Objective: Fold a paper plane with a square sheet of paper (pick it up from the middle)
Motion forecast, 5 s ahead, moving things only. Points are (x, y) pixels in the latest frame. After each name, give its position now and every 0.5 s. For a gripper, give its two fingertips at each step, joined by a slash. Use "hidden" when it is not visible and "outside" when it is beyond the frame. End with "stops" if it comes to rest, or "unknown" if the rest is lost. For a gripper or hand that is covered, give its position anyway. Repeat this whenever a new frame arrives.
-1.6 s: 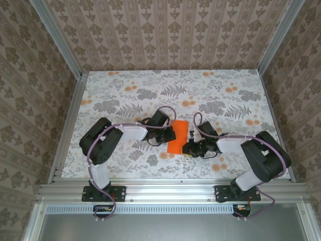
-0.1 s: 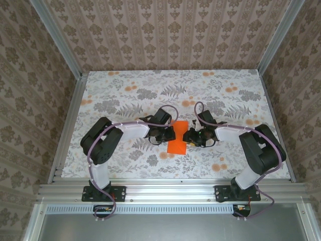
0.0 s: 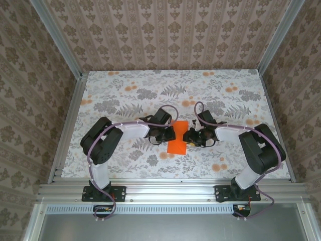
orange paper sheet: (178, 137) (182, 131) (187, 126) (190, 130) (190, 137) (179, 140) (178, 141) (179, 140) (180, 137) stops
robot's left gripper: (173, 139)/(174, 138) (173, 139)/(174, 138) (170, 133)/(173, 132) (147, 127)/(153, 125) (133, 129)/(140, 126) (135, 131)/(143, 128) (159, 135)/(164, 133) (166, 135)/(172, 133) (170, 133)/(176, 132) (170, 130)/(173, 130) (174, 137)/(174, 137)
robot's right gripper: (183, 141)/(187, 143) (181, 138)/(184, 140) (185, 136)/(185, 136) (215, 120)/(215, 120) (185, 139)/(187, 138) (180, 136)/(187, 136) (178, 147)/(180, 147) (178, 148)/(179, 149) (177, 146)/(179, 147) (187, 135)/(192, 138) (188, 144)/(193, 147)

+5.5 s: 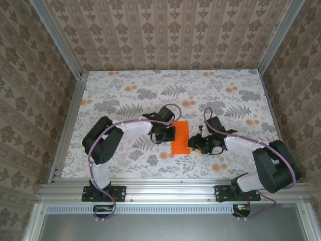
robot's left gripper: (172, 140)/(172, 140) (172, 140)/(172, 140) (172, 140)/(172, 140) (172, 140)/(172, 140) (172, 140)/(172, 140) (172, 140)/(172, 140) (172, 141)/(173, 141) (172, 141)/(173, 141) (173, 141)/(173, 141) (175, 140)/(182, 142) (181, 148)/(190, 156)
robot's right gripper: (187, 146)/(192, 149) (187, 148)/(192, 151) (185, 147)/(190, 150) (185, 146)/(189, 149) (185, 144)/(189, 147) (184, 142)/(189, 146) (186, 144)/(191, 148) (184, 140)/(188, 144) (184, 137)/(186, 139) stops

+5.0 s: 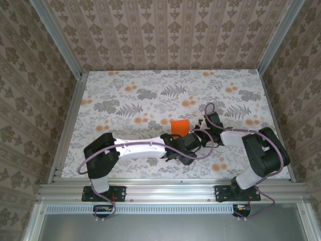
robot's left gripper: (181, 148)/(190, 156) (181, 145)/(185, 149) (182, 146)/(182, 146) (180, 145)/(180, 145) (179, 144)/(179, 145) (178, 142)/(178, 142) (175, 139)/(175, 139) (177, 140)/(177, 140) (178, 141)/(179, 141) (174, 141)/(175, 141) (172, 141)/(172, 141)
robot's right gripper: (185, 138)/(185, 139) (184, 138)/(185, 138) (185, 138)/(188, 141) (187, 127)/(189, 128) (182, 129)/(182, 129) (183, 133)/(184, 133) (184, 133)/(184, 133) (180, 125)/(181, 126) (179, 131)/(180, 131) stops

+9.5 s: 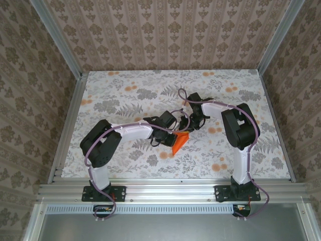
robot's right gripper: (179, 132)/(181, 132) (179, 132)/(181, 132) (183, 124)/(186, 125) (183, 136)/(184, 136) (180, 140)/(180, 140) (180, 141)/(181, 142) (182, 142)/(183, 142) (182, 141)/(183, 141) (182, 125)/(183, 126) (182, 131)/(183, 131) (183, 131)/(184, 131)

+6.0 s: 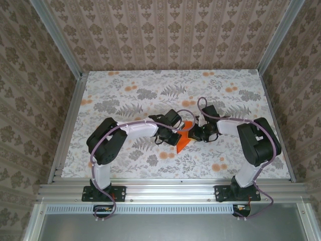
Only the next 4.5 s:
robot's right gripper: (188, 137)/(189, 138) (190, 135)/(190, 135) (191, 137)/(192, 138) (192, 136)/(193, 137) (192, 131)/(193, 131) (182, 142)/(183, 143) (181, 142)/(183, 143) (179, 146)/(180, 146) (180, 146)/(180, 147) (177, 147)/(177, 148)

